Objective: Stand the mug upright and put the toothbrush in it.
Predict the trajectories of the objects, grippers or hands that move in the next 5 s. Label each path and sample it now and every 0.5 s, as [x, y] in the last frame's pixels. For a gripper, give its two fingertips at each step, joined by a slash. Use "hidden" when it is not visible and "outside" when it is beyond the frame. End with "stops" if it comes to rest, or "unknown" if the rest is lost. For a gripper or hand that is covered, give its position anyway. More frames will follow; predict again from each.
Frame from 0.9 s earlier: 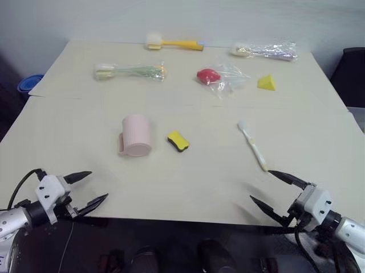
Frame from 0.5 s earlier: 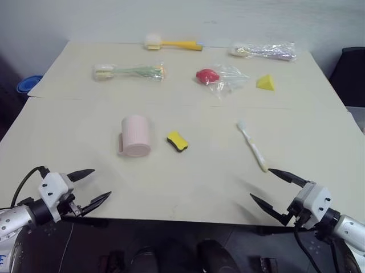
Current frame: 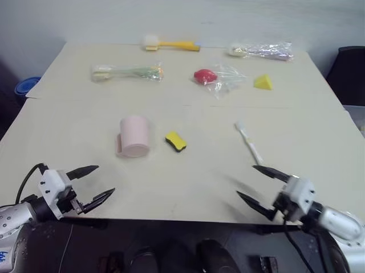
yellow and black sponge: [176, 142] [169, 140] [168, 138] [169, 136] [179, 135] [186, 131] [151, 116] [74, 145] [49, 172] hidden hidden
pink mug: [134, 136] [125, 137] [122, 138] [123, 138] [134, 135] [134, 135] [126, 137] [129, 135] [136, 134] [140, 133] [150, 132]
white and yellow toothbrush: [250, 146] [244, 143] [241, 142] [241, 142] [252, 144] [252, 143] [245, 141] [246, 143] [253, 145] [252, 144] [257, 147]
left gripper: [99, 166]/[115, 188] [107, 166]/[121, 188] [117, 162]/[130, 185] [130, 154]/[142, 178] [172, 129]/[179, 151] [191, 120]/[196, 136] [159, 104]/[164, 113] [81, 134]/[87, 138] [37, 130]/[57, 139] [108, 137]/[115, 142] [138, 139]/[139, 142]
right gripper: [252, 165]/[236, 191] [182, 137]/[166, 152] [217, 145]/[204, 159] [244, 153]/[230, 172] [270, 158]/[253, 181] [276, 159]/[256, 183] [252, 154]/[234, 182] [222, 151]/[212, 185] [242, 160]/[233, 192] [252, 154]/[240, 186] [254, 159]/[241, 190]

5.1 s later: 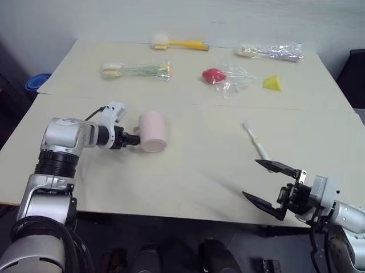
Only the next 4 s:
yellow and black sponge: hidden [55, 170] [52, 173] [50, 177] [47, 178] hidden hidden [33, 187] [35, 185]
pink mug: [152, 131] [176, 139] [197, 141] [193, 143] [190, 145] [185, 145] [179, 144] [178, 145] [181, 146]
white and yellow toothbrush: [258, 147] [257, 146] [254, 145] [251, 145] [251, 144] [251, 140] [242, 108] [187, 93] [191, 123]
left gripper: [141, 138]/[141, 141] [162, 132]/[163, 135] [173, 128]/[180, 134] [153, 135]/[165, 152] [136, 139]/[145, 164] [132, 143]/[142, 170] [129, 145]/[142, 171] [133, 143]/[148, 166] [119, 140]/[135, 162]
right gripper: [255, 160]/[242, 191] [271, 170]/[255, 198] [278, 170]/[259, 195] [277, 159]/[258, 182] [280, 143]/[261, 160] [261, 142]/[254, 147] [244, 117]/[241, 121] [191, 106]/[185, 111] [213, 117]/[203, 139]

